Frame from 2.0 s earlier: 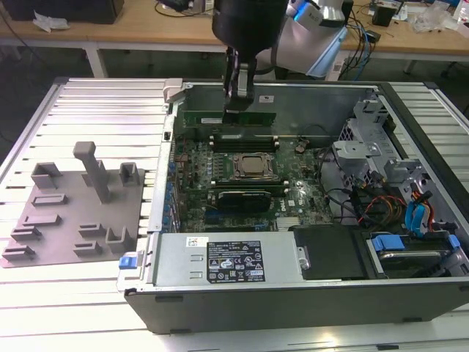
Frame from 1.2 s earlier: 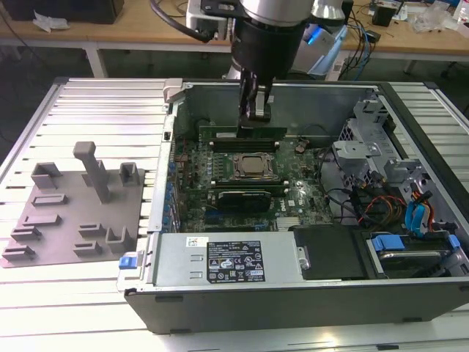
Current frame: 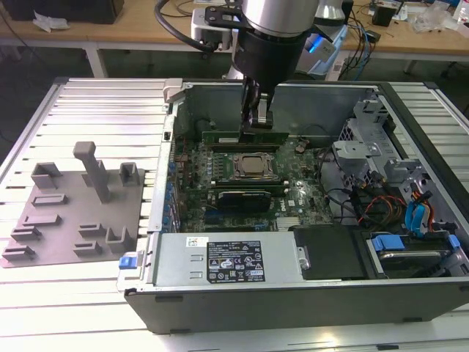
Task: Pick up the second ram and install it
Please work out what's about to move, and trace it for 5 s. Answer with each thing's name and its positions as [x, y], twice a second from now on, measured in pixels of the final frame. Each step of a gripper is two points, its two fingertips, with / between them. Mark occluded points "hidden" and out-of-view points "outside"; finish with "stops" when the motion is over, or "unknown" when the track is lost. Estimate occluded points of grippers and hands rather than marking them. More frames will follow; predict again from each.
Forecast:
green RAM stick: [245, 138] [245, 138] [245, 141] [245, 144] [246, 146] [247, 148] [249, 151] [250, 154] [251, 156] stops
gripper: [243, 142]/[244, 142] [244, 142]/[244, 142] [244, 145]/[244, 146] [244, 148]/[244, 148] [244, 150]/[244, 150] [245, 152]/[245, 153] [247, 156]/[247, 156] [248, 158]/[248, 159] [249, 161]/[249, 161] stops

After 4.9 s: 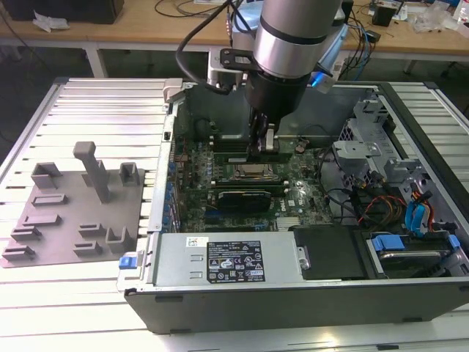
green RAM stick: [253, 158] [252, 161] [251, 163] [251, 166] [251, 168] [251, 171] [250, 173] [250, 176] stops
gripper: [251, 163]/[251, 164] [250, 166]/[250, 166] [249, 167]/[249, 168] [249, 169]/[249, 169] [249, 172]/[249, 172] [248, 176]/[248, 176] [247, 178]/[247, 179] [247, 182]/[247, 183] stops

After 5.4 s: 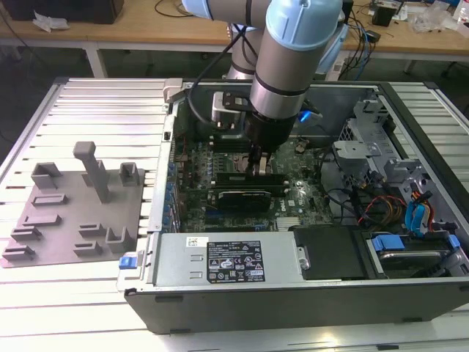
gripper: [248, 184]/[248, 185] [248, 185]/[248, 186] [248, 185]/[248, 186] [248, 185]/[248, 186] [248, 186]/[248, 187] [247, 187]/[247, 187] [247, 188]/[247, 188] [247, 187]/[247, 189] [248, 178]/[249, 182] [250, 171]/[250, 171] [257, 171]/[257, 171]

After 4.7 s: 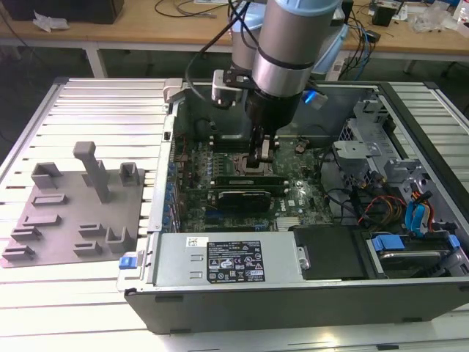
gripper: [250, 171]/[250, 171] [257, 171]/[257, 171] [260, 171]/[260, 171] [273, 176]/[273, 176] [273, 179]/[273, 179] [275, 177]/[275, 177] [264, 181]/[264, 181] [237, 182]/[237, 182] [228, 183]/[228, 183] [228, 184]/[228, 184] [233, 179]/[233, 179]

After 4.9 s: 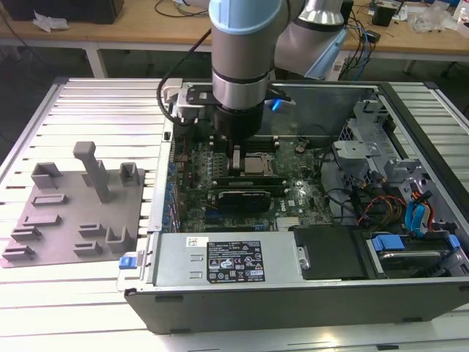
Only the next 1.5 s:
gripper: [231, 180]/[231, 180] [247, 178]/[247, 178] [251, 162]/[251, 162] [251, 160]/[251, 160]

